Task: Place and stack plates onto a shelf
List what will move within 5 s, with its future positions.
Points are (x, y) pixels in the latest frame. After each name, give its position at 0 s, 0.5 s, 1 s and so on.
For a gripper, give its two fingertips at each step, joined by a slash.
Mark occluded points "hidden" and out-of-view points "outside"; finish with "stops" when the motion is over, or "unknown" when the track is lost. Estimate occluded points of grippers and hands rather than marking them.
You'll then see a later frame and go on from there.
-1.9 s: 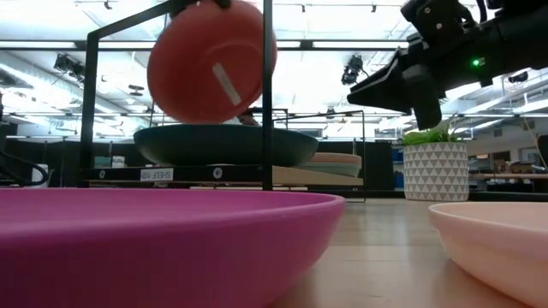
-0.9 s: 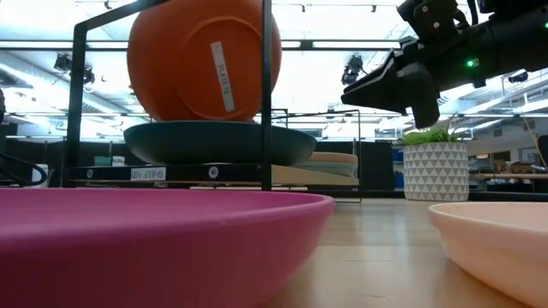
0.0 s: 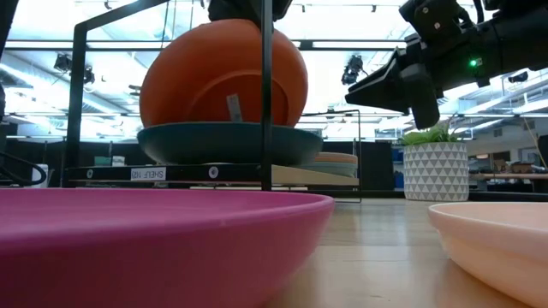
orange plate: (223, 86) (229, 134) stops
blue plate: hidden hidden hidden hidden hidden hidden hidden hidden (16, 106) (34, 2) hidden
robot's left gripper: (264, 35)/(265, 31) (257, 49)/(265, 25) outside outside outside outside outside outside outside outside outside
robot's right gripper: (346, 98)/(349, 92) (345, 98)/(347, 92) (350, 95)/(351, 89) (347, 96)/(349, 90) (330, 100)/(333, 94) (321, 100)/(324, 95) stops

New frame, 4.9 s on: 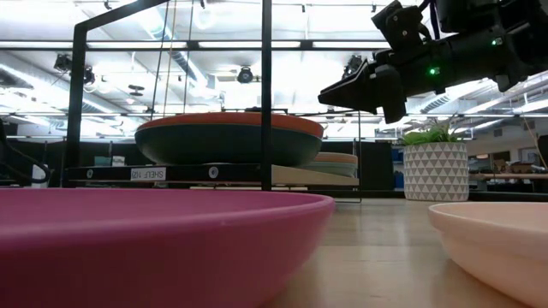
blue plate: hidden (221, 39) (224, 87) (229, 110) (229, 125) stops
robot's left gripper: outside outside (249, 42)/(250, 41) (242, 45)/(247, 32) outside outside outside outside outside outside outside

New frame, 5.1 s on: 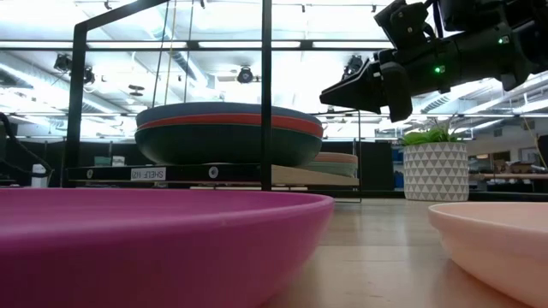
magenta plate: (144, 248) (110, 234) (86, 132) hidden (246, 2) (228, 27) (210, 56) (210, 66) (210, 70) (216, 82) (218, 114)
robot's left gripper: outside outside outside outside outside outside (231, 14)/(233, 11) (229, 32)/(231, 29) (225, 28)/(227, 25) (224, 30)/(229, 23) (226, 31)/(230, 21)

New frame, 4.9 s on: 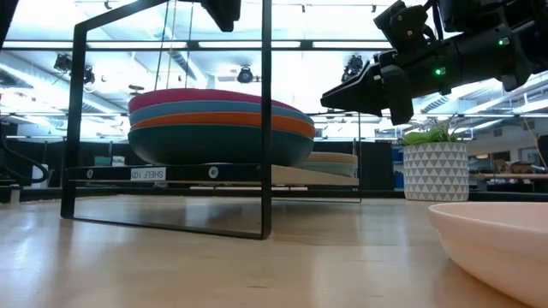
peach plate: (510, 248) (510, 248) (510, 248) (510, 248) (510, 248) (510, 248) (510, 248) (499, 225) (469, 166) (418, 110) (307, 82)
robot's left gripper: (226, 31)/(231, 21) outside outside (216, 0)/(216, 0) outside outside (129, 3)/(129, 3) (129, 4)/(129, 4) outside stops
robot's right gripper: (322, 102)/(324, 97) (322, 102)/(324, 97) (321, 100)/(322, 97) (325, 103)/(325, 100) (347, 101)/(349, 97) (369, 92)/(366, 92) (443, 134)/(417, 142) (523, 235)/(464, 224) (519, 215)/(515, 215) (342, 80)/(341, 81) (285, 69)/(285, 69)

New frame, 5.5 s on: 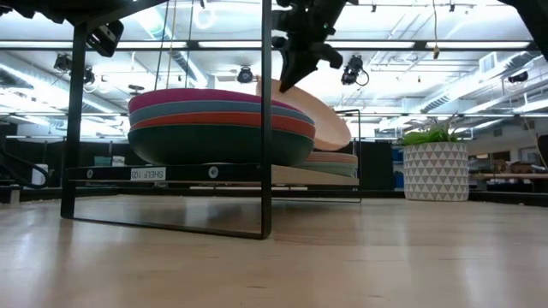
peach plate: (303, 115) (306, 124) (318, 150) (317, 149) (317, 149) (307, 148) (298, 154) (298, 157) (303, 157) stops
robot's left gripper: outside outside outside outside outside outside outside outside outside (119, 4)/(119, 4) (110, 17)/(110, 17)
robot's right gripper: (279, 88)/(279, 88) (283, 94)/(281, 93) (286, 111)/(282, 109) (301, 107)/(297, 106) (375, 119)/(375, 119) (371, 162)/(371, 162) (346, 144)/(346, 144) (317, 160)/(317, 159) (324, 134)/(324, 134) (348, 99)/(348, 99) (388, 94)/(388, 94)

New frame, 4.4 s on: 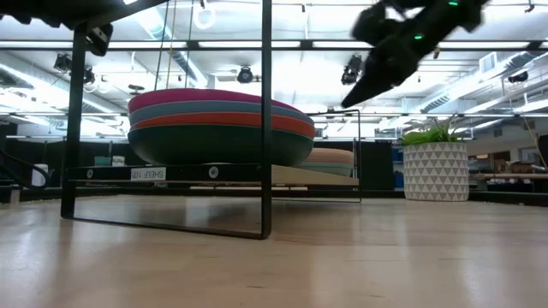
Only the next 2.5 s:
robot's left gripper: (123, 3)/(123, 3) (110, 17)/(110, 17) stops
robot's right gripper: (339, 108)/(339, 108) (382, 88)/(382, 88) (399, 93)/(399, 93) (398, 85)/(398, 87) stops

